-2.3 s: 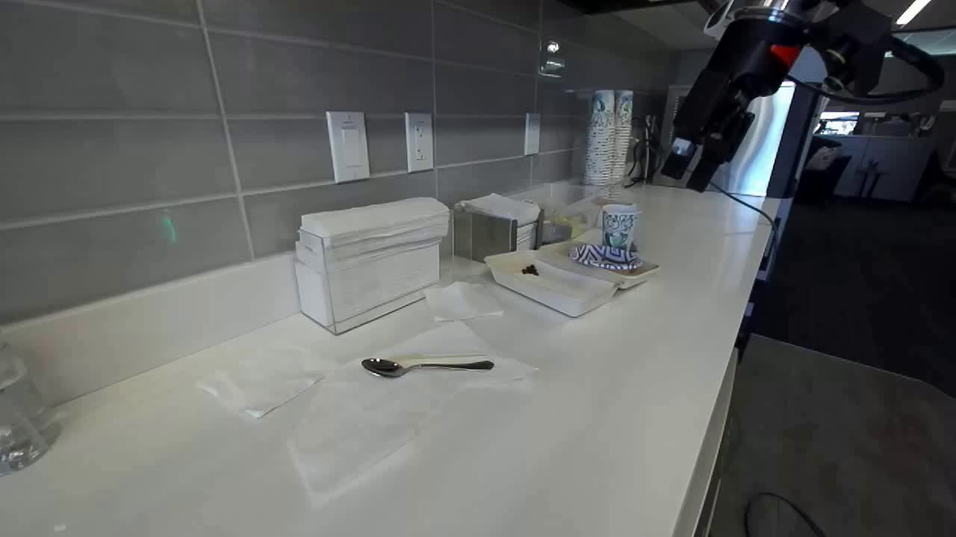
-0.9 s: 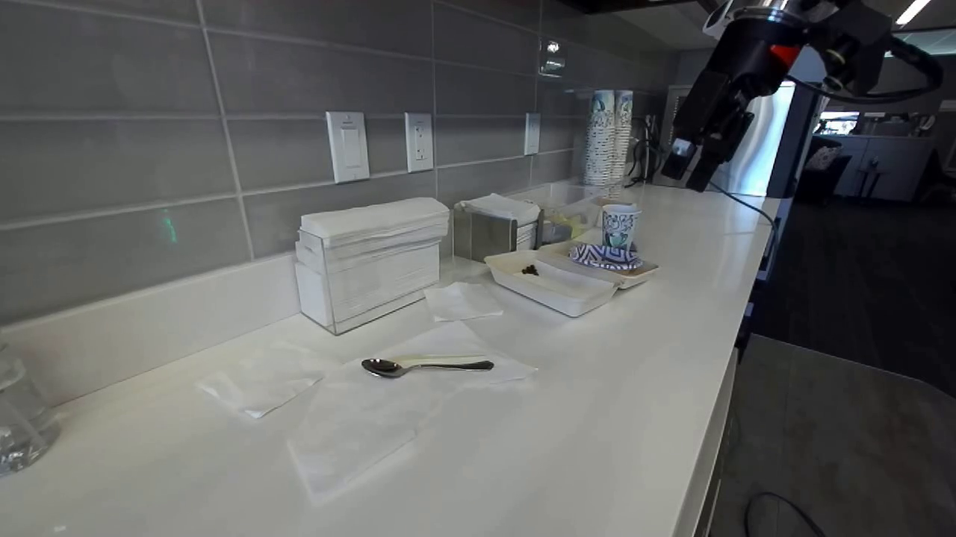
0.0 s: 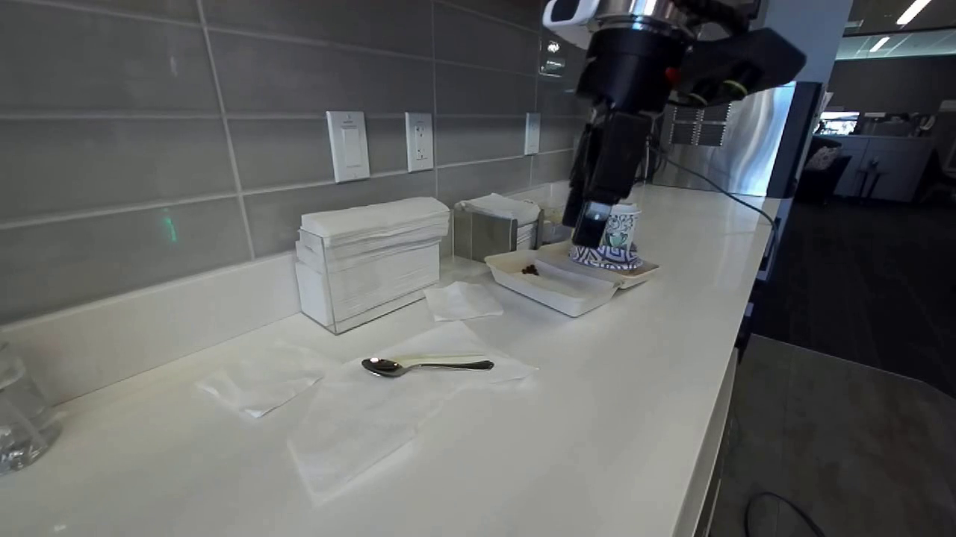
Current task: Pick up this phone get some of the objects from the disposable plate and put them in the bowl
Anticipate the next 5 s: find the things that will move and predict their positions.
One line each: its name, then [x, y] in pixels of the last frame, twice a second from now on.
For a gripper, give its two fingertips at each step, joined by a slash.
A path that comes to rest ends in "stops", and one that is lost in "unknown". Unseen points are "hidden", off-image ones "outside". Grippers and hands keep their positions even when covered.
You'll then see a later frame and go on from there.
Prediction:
gripper: [571, 227]/[585, 246] [506, 261]/[526, 297] [480, 299]/[495, 341] [436, 308]/[441, 354] [430, 315]/[433, 360] [432, 325]/[435, 369] [419, 353]/[424, 381] [410, 340]/[413, 366] [416, 342]/[420, 363] [425, 349]/[431, 368] [426, 357]/[431, 371]

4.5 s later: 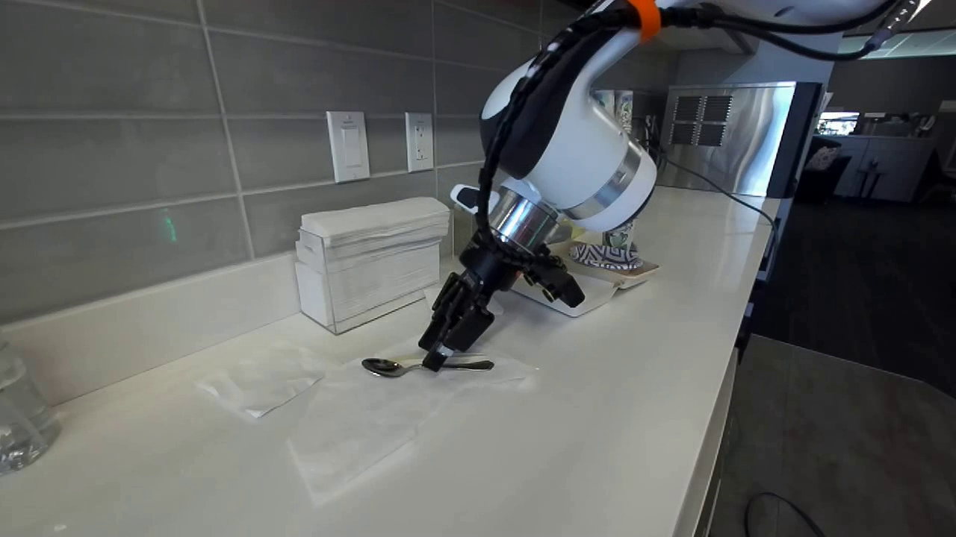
metal spoon: [418, 367] [418, 367] [418, 367] [418, 367] [418, 365] [418, 353] [460, 328] [543, 278] [555, 272] [562, 269] [564, 264]
gripper: [425, 349]/[431, 368] [427, 357]/[431, 371] [428, 358]/[432, 372] [426, 359]/[428, 370] [427, 365]/[428, 369] [424, 351]/[425, 354] [467, 326]/[467, 329] [548, 278]/[547, 279] [559, 264]/[558, 266] [570, 271]/[568, 272] [571, 261]/[569, 262]

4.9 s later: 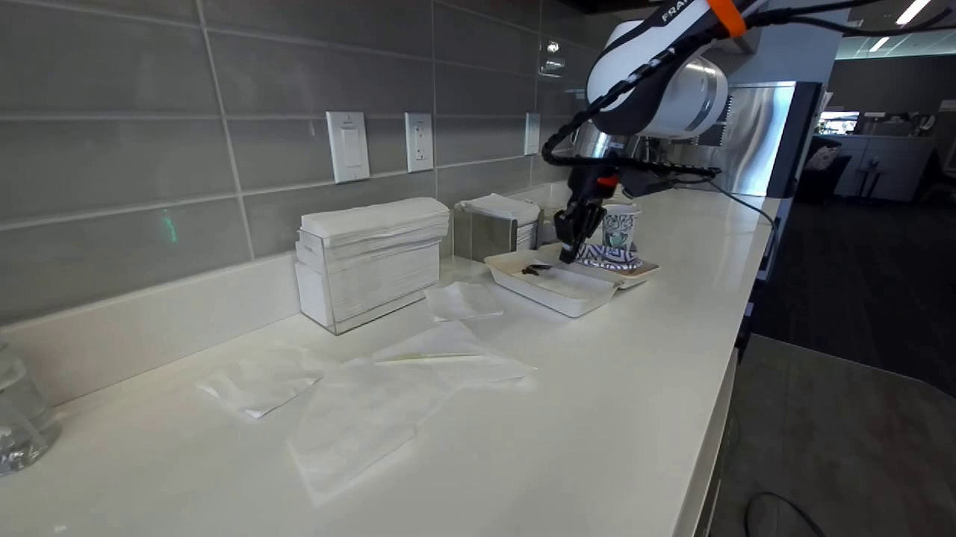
metal spoon: [563, 264] [569, 264] [560, 267] [564, 265] [566, 264] [562, 265] [554, 264] [548, 264] stops
gripper: [569, 261]/[566, 262] [574, 262]/[571, 263] [565, 263]/[562, 264] [566, 262]/[563, 263] [575, 260]/[572, 261] [569, 263]/[566, 264] [559, 262]/[556, 263] [553, 264]/[549, 264] [547, 263]/[544, 263] stops

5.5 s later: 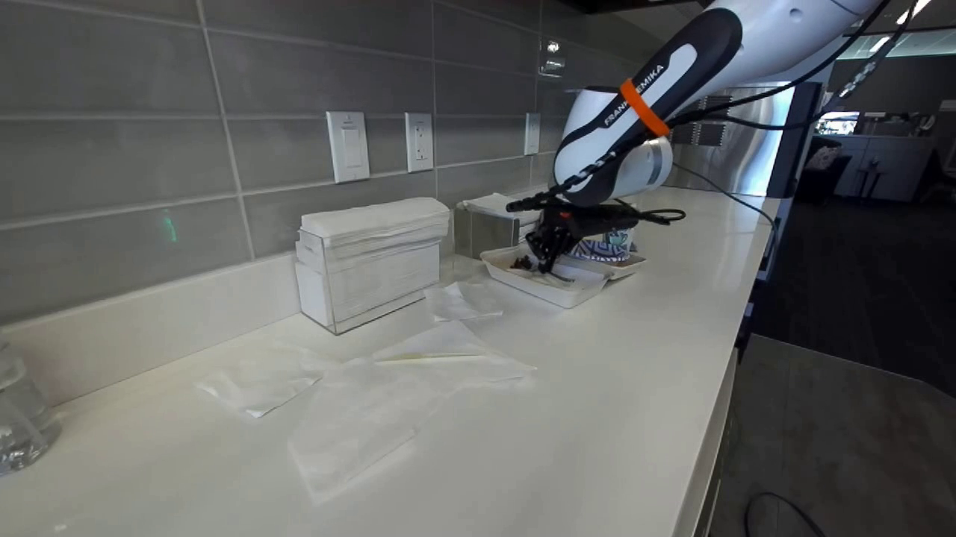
metal spoon: [544, 272] [551, 257] [559, 242] [576, 234] [600, 232] [615, 229] [621, 222] hidden hidden hidden [618, 216]
small dark food pieces: [521, 263] [530, 248] [539, 234] [558, 229] [584, 229] hidden hidden hidden hidden hidden hidden
gripper: [546, 270]/[543, 271] [551, 262]/[548, 263] [553, 236]/[550, 237] [585, 234]/[582, 235] [612, 230]/[609, 232] [619, 228]/[617, 230] [620, 221]/[618, 224] [631, 207]/[629, 211] [622, 207]/[621, 211] [626, 215]/[625, 219] [619, 211]/[617, 214]

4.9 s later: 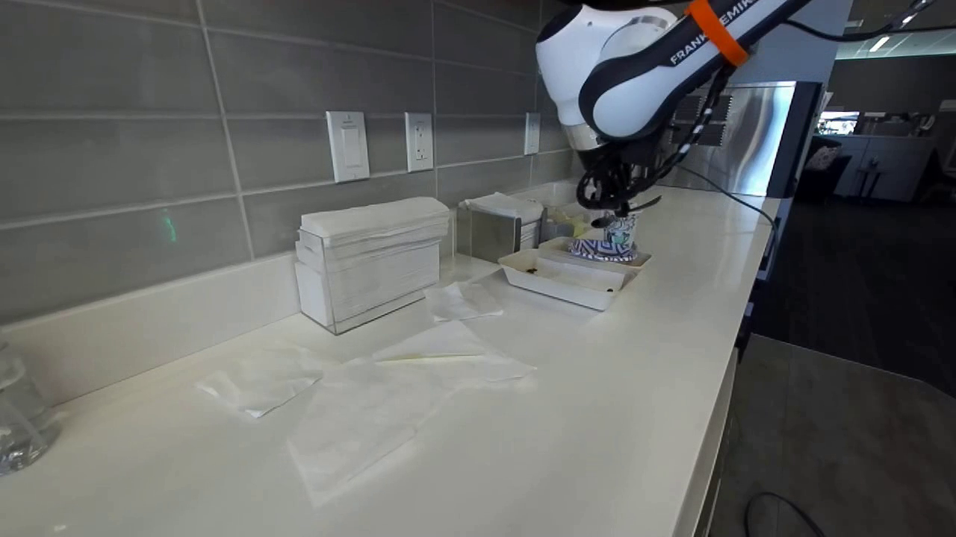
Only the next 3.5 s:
metal spoon: [623, 213] [609, 221] [599, 228] [576, 243] [575, 250] [564, 270] [567, 274] [584, 254]
gripper: [624, 211]/[623, 214] [609, 221]/[608, 224] [606, 221]/[605, 224] [575, 246]/[574, 248] [576, 248]/[575, 250] [563, 268]/[562, 270] [560, 275]/[557, 282] [609, 224]/[606, 243]

